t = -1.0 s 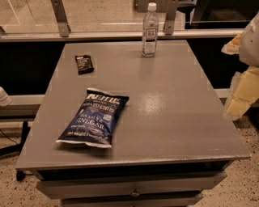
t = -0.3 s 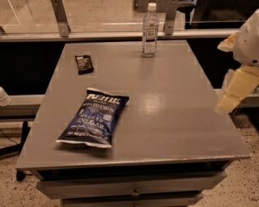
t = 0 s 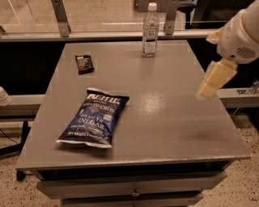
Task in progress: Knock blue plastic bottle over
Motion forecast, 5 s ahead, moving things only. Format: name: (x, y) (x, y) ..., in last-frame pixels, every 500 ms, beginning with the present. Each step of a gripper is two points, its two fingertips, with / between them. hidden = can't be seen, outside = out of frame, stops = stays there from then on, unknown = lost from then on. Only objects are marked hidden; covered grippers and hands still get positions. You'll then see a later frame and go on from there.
clear plastic bottle with white cap: (150, 32) (150, 32) (150, 32) (150, 32) (150, 32) (150, 32) (148, 32) (144, 32) (147, 29) (151, 31) (161, 42)
robot gripper with yellow fingers: (200, 97)/(207, 39) (181, 76)/(199, 26) (167, 59)/(190, 20) (156, 48)/(181, 17) (147, 43)/(170, 15) (137, 38)/(158, 14) (131, 36)/(146, 19) (135, 33)/(139, 26) (138, 31)/(141, 23) (142, 33)/(144, 25) (153, 48)/(152, 38)

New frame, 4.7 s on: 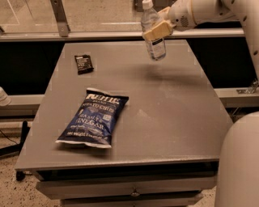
clear plastic bottle with white cap: (153, 32) (165, 46) (169, 62) (167, 77) (163, 85) (161, 86) (165, 90) (168, 94) stops
robot gripper with yellow fingers: (144, 36)/(146, 27) (157, 54)/(155, 43) (162, 73)/(159, 60) (162, 90)/(157, 75) (156, 100)/(151, 84) (153, 100)/(149, 84) (160, 107)/(147, 73) (170, 111)/(148, 61) (178, 106)/(159, 58) (199, 96)/(186, 49) (217, 91)/(214, 44)

